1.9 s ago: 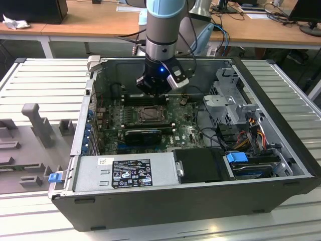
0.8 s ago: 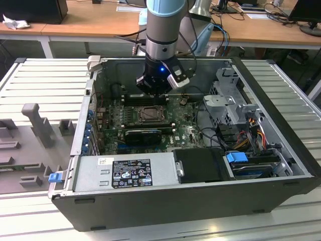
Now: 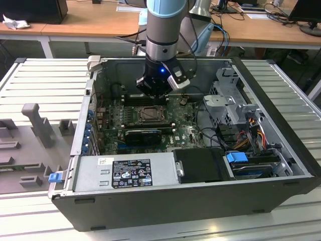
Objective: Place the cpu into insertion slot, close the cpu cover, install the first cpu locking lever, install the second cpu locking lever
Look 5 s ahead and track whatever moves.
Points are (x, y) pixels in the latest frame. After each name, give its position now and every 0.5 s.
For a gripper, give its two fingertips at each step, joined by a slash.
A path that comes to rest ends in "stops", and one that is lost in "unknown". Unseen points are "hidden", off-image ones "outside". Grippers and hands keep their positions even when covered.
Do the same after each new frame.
metal cpu locking lever: (151, 116) (151, 116) (151, 116) (151, 116) (151, 117) (151, 118) (150, 119) (150, 121) stops
gripper: (156, 104)/(155, 104) (156, 102)/(156, 102) (156, 99)/(156, 99) (158, 109)/(158, 109) (157, 114)/(157, 114) (154, 118)/(154, 118) (146, 120)/(146, 120) (142, 122)/(142, 122) (140, 123)/(140, 123) stops

